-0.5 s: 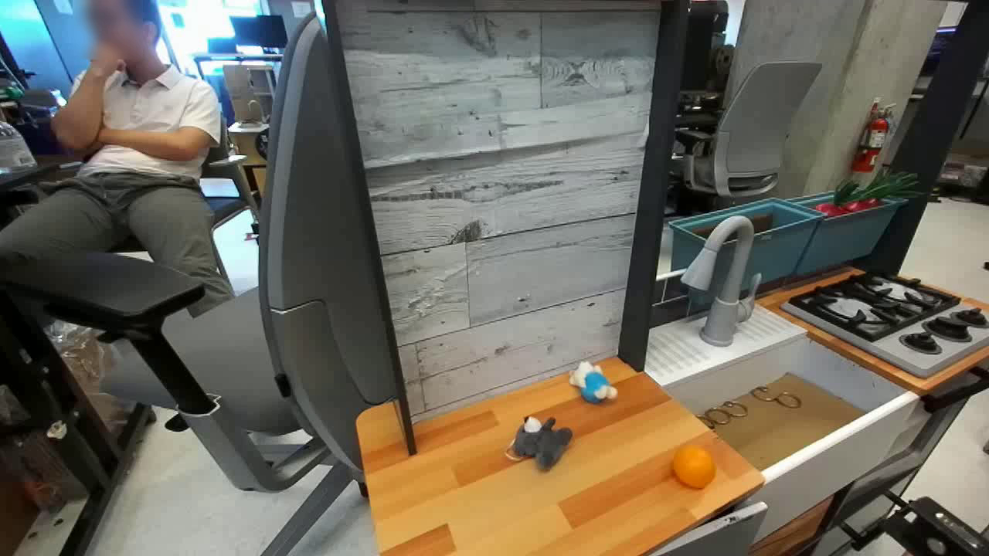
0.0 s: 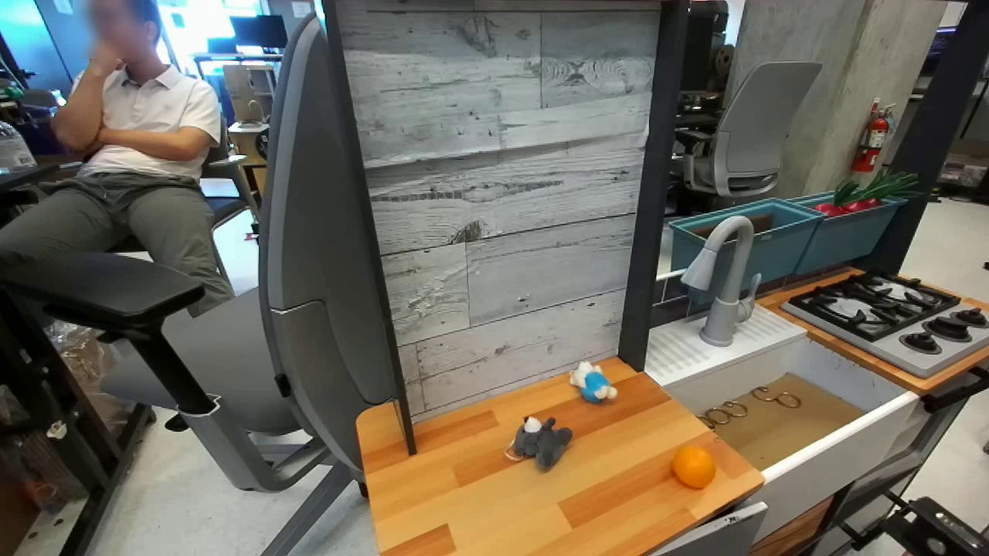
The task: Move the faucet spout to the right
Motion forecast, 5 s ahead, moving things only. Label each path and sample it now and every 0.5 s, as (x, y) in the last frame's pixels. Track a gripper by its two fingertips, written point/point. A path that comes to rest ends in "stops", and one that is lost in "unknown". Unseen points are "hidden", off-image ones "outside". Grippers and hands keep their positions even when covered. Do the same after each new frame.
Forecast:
gripper: outside outside outside (893, 193)/(816, 199) (792, 255)/(731, 269) (751, 261)/(689, 269) (755, 277)/(693, 283) (735, 263)/(675, 268) (741, 269)/(680, 273) (744, 274)/(682, 277) (775, 284)/(708, 281)

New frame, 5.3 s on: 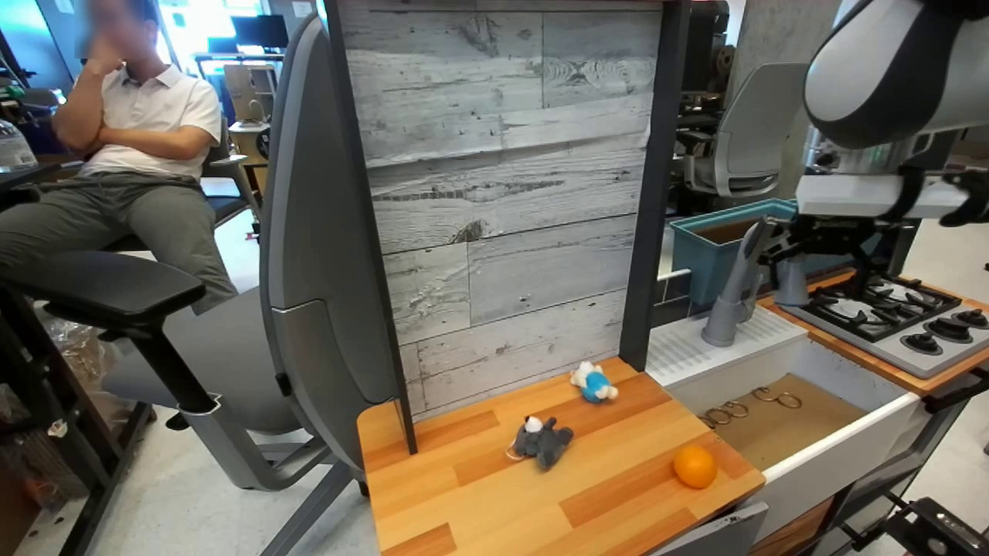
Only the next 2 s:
gripper: (851, 298)/(773, 293) (958, 308)/(865, 302) outside/(926, 338) (946, 321)/(872, 352) (830, 347)/(776, 379)

